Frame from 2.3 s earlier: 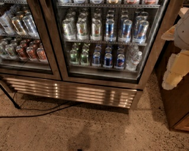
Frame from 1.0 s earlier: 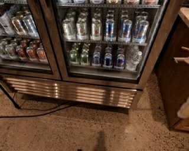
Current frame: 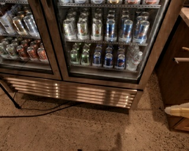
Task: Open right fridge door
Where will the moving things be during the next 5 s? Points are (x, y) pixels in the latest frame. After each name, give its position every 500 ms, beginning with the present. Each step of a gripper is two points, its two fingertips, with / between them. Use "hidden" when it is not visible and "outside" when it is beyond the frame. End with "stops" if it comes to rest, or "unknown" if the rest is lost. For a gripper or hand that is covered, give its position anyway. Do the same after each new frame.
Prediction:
robot gripper: (165, 110)/(188, 88) (162, 87)/(187, 66) (161, 63)/(182, 42) (162, 47)/(179, 23) (166, 39)/(182, 12) (166, 37)/(183, 8) (159, 40)/(171, 10) (155, 39)/(166, 9) (145, 37)/(153, 8) (133, 38)/(138, 11) (126, 40)/(129, 14)

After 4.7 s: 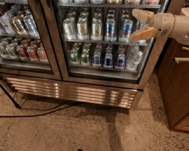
robot gripper: (130, 39)/(133, 12) (124, 41)/(127, 15) (121, 43)/(124, 16) (121, 45)/(126, 15) (120, 47)/(128, 16) (119, 48)/(129, 16) (115, 47)/(125, 15) (110, 44)/(118, 12) (104, 41)/(112, 10) (104, 42)/(111, 11) (105, 42)/(110, 12)

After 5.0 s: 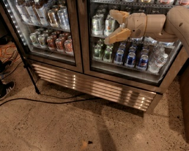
robot gripper: (105, 42)/(110, 12) (104, 40)/(109, 11) (101, 34)/(106, 6) (98, 28)/(103, 2) (103, 18)/(110, 0) (114, 13)/(122, 0) (117, 16)/(126, 0) (111, 22)/(120, 0) (111, 21)/(120, 0) (111, 20)/(120, 1) (111, 20)/(120, 6)

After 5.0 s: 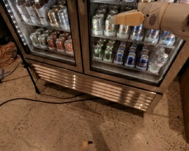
robot gripper: (111, 20)/(120, 6) (105, 21)/(114, 8) (102, 22)/(110, 9) (99, 23)/(108, 10) (97, 23)/(105, 10) (80, 23)/(89, 9) (69, 24)/(78, 9) (64, 24)/(72, 7) (64, 21)/(73, 3) (65, 10)/(75, 1) (67, 1)/(77, 0)

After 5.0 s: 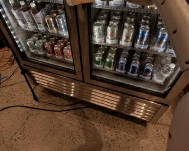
robot gripper: (67, 1)/(77, 0) (69, 4)/(79, 0) (69, 7)/(79, 0) (69, 12)/(78, 0) (68, 15)/(77, 0) (68, 15)/(77, 0) (67, 16)/(76, 0) (67, 16)/(76, 0) (67, 16)/(76, 0) (67, 15)/(76, 0) (67, 14)/(76, 0)

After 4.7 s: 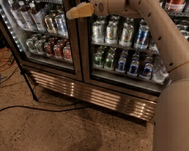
robot gripper: (67, 15)/(76, 0) (67, 14)/(76, 0) (64, 10)/(74, 0) (60, 5)/(72, 0) (57, 1)/(69, 0) (55, 0)/(68, 0) stops

